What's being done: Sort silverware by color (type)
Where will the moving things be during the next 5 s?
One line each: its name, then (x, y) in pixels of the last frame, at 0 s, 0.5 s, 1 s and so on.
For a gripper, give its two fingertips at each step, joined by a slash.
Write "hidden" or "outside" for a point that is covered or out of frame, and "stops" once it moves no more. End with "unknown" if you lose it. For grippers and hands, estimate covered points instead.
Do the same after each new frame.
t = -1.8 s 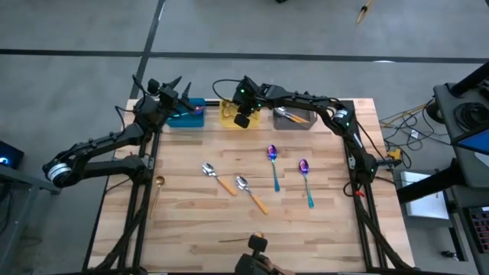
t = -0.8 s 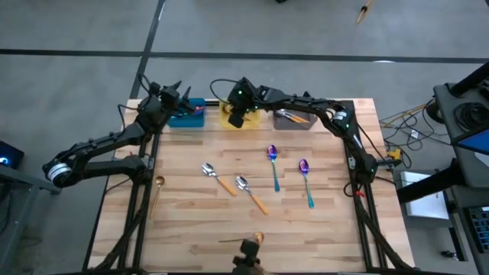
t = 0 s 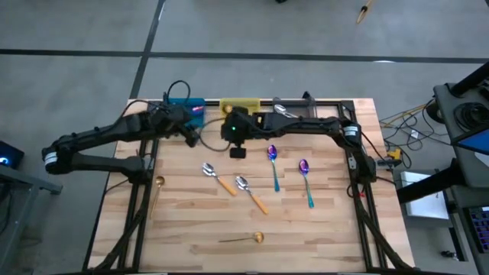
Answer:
robot's left gripper: (192, 120)/(198, 126) (186, 154)/(191, 159) (196, 159)/(200, 166) (193, 148)/(197, 156) (186, 135)/(192, 142) (184, 133)/(190, 140) (184, 133)/(190, 140) (184, 133)/(190, 140) (184, 133)/(190, 140) (189, 128)/(194, 135) (197, 147)/(199, 155)
robot's right gripper: (227, 134)/(228, 132) (247, 153)/(247, 151) (248, 159)/(249, 157) (235, 156)/(237, 151) (220, 170)/(222, 163) (214, 180)/(216, 174) (217, 177)/(219, 172) (213, 178)/(213, 177) (209, 169)/(209, 169) (232, 129)/(232, 129) (224, 154)/(224, 154)

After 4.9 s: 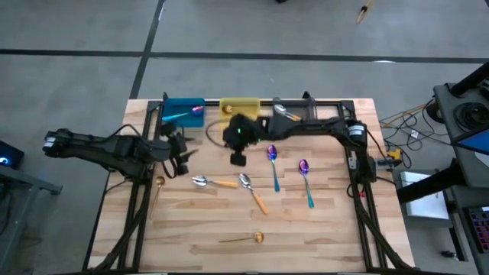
silver spoon with wooden handle: (215, 183) (215, 183) (215, 183) (215, 182) (215, 168) (216, 154) (226, 131) (258, 112) (281, 106) (288, 110) (293, 112)
robot's left gripper: (195, 139)/(198, 148) (199, 172)/(200, 179) (194, 173)/(196, 180) (194, 174)/(197, 180) (198, 170)/(200, 177) (194, 156)/(195, 164) (192, 147)/(194, 156) (192, 132)/(196, 141) (193, 123)/(197, 132) stops
robot's right gripper: (225, 146)/(225, 146) (222, 180)/(222, 179) (215, 187)/(217, 179) (216, 186)/(216, 183) (211, 183)/(211, 182) (204, 163)/(204, 162) (225, 130)/(225, 129) (257, 112)/(258, 111) (277, 104)/(277, 103) (288, 109)/(288, 108) (288, 110)/(289, 109)

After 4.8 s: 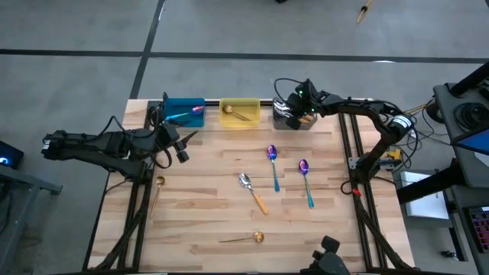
robot's left gripper: (192, 121)/(197, 130) (192, 121)/(197, 130) (192, 121)/(197, 130) (192, 121)/(197, 130) (191, 133)/(196, 140) (179, 170)/(184, 175) (161, 183)/(166, 186) (159, 184)/(161, 186) (157, 189)/(157, 189) (162, 191)/(162, 191) (154, 187)/(154, 187)
robot's right gripper: (288, 110)/(289, 109) (289, 111)/(289, 109) (289, 111)/(289, 109) (286, 107)/(289, 104) (275, 105)/(277, 102) (267, 114)/(269, 111) (265, 116)/(267, 112) (262, 111)/(264, 108) stops

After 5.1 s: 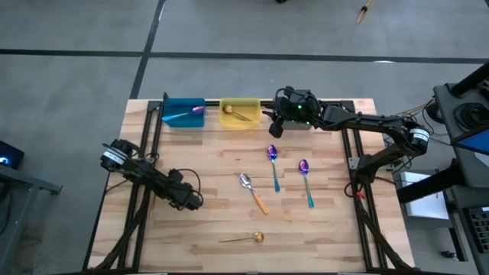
robot's left gripper: (154, 187)/(154, 187) (166, 189)/(166, 189) (164, 185)/(164, 185) (156, 184)/(156, 184) (159, 185)/(159, 185) (168, 186)/(168, 186) (157, 178)/(157, 178) (156, 178)/(156, 178) (163, 180)/(163, 180) (166, 180)/(166, 180) (169, 188)/(169, 188)

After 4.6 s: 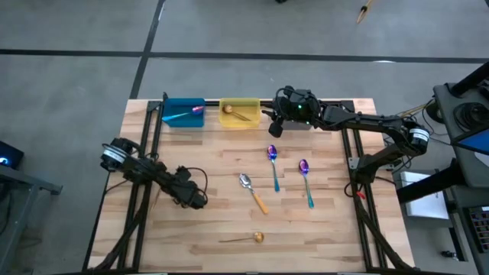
gold spoon: (160, 190) (160, 190) (160, 190) (160, 190) (164, 190) (170, 190) (175, 189) (175, 189) (185, 177) (196, 164) (206, 151)
robot's left gripper: (162, 179)/(162, 179) (168, 187)/(168, 187) (164, 180)/(164, 180) (161, 179)/(161, 179) (168, 182)/(168, 182) (187, 178)/(187, 178) (186, 185)/(186, 185) (174, 185)/(174, 185) (175, 185)/(180, 189) (182, 184)/(182, 184) (209, 146)/(209, 146)

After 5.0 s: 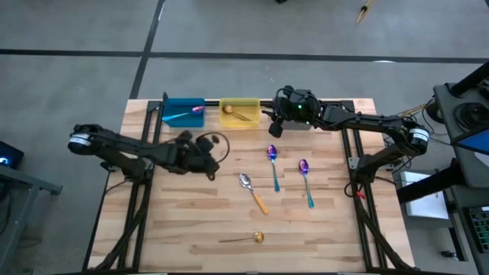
gold spoon: (206, 151) (220, 132) (234, 113) (238, 104) (238, 103) (239, 106) (240, 112) (243, 118) (238, 116) (234, 114) (234, 115)
robot's left gripper: (209, 146)/(209, 146) (228, 128)/(228, 128) (230, 111)/(230, 111) (232, 102)/(232, 102) (232, 102)/(232, 102) (232, 103)/(232, 103) (235, 107)/(236, 109) (230, 124)/(230, 130) (221, 113)/(223, 119) (228, 118)/(229, 125) (236, 123)/(236, 128)
robot's right gripper: (262, 110)/(264, 107) (257, 126)/(258, 122) (248, 118)/(251, 112) (243, 102)/(246, 96) (233, 98)/(236, 93) (234, 94)/(234, 94) (235, 98)/(235, 97) (241, 113)/(241, 112) (232, 106)/(232, 106) (229, 107)/(229, 107) (228, 111)/(228, 111)

